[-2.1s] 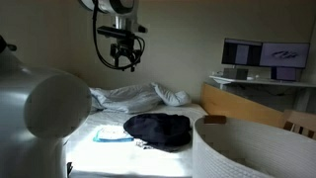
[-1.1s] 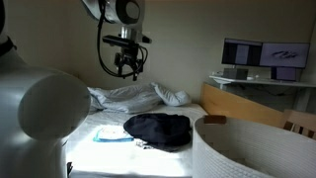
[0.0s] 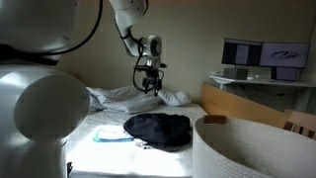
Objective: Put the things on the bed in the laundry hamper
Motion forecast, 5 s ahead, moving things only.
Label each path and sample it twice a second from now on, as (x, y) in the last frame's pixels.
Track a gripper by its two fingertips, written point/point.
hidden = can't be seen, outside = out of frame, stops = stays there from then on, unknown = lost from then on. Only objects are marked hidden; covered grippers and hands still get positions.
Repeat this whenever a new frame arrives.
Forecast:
gripper: (155, 96)/(146, 94) (156, 98)/(147, 95) (155, 103)/(146, 101) (154, 109)/(146, 108) (155, 109)/(146, 108) (158, 116)/(150, 114) (160, 134)/(151, 132) (160, 142)/(152, 140) (158, 143)/(152, 142) (154, 144)/(152, 143) (153, 142)/(152, 142)

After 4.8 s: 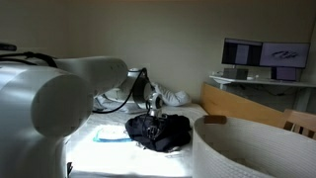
black zip jacket: (159, 132) (159, 130) (159, 122) (157, 114) (157, 108) (157, 102) (157, 95) (159, 91) (161, 87) (165, 77) (171, 64)
gripper: (153, 143)/(152, 143) (154, 135)/(153, 135) (152, 111)/(151, 111) (151, 97)/(149, 97) (154, 85)/(153, 85) (155, 71)/(155, 71) (160, 61)/(160, 61) (161, 61)/(160, 61) (163, 55)/(163, 55) (167, 37)/(167, 36) (174, 19)/(174, 18)

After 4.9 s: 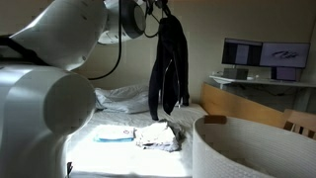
black zip jacket: (170, 65) (180, 55) (195, 45) (216, 44) (232, 46) (229, 52) (240, 61) (250, 69) (249, 70) (246, 72) (240, 74)
gripper: (173, 21)/(173, 20) (183, 1)/(183, 0) outside outside outside outside outside outside outside outside outside

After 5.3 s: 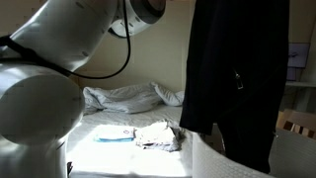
black zip jacket: (236, 75) (262, 84) (277, 90) (279, 93) (282, 95) (290, 99) (282, 127) (276, 145) stops
gripper: outside outside outside outside outside outside outside outside outside outside (247, 29)/(250, 26)

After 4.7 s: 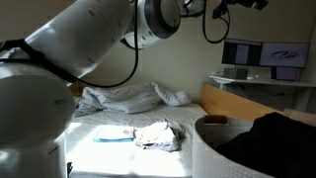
gripper: (264, 6)/(268, 3) (239, 36)/(241, 34) (236, 42)/(237, 41) (209, 81)/(209, 79) (187, 90)/(185, 89) (174, 97)/(170, 97) (173, 99)/(168, 99) (170, 108)/(166, 107) (170, 121)/(165, 120) (168, 121)/(161, 120) (166, 120)/(158, 118)

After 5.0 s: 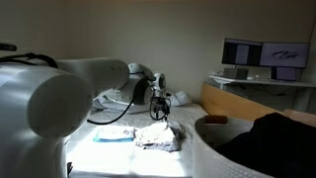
gripper: (166, 120)/(158, 118) (168, 124)/(160, 124) (169, 124)/(161, 124) (169, 128)/(161, 128) (158, 127)/(150, 128) (160, 130)/(152, 129) (152, 115)/(144, 112) (146, 119)/(138, 116) (145, 120)/(137, 117) (141, 125)/(133, 122) (144, 130)/(138, 129)

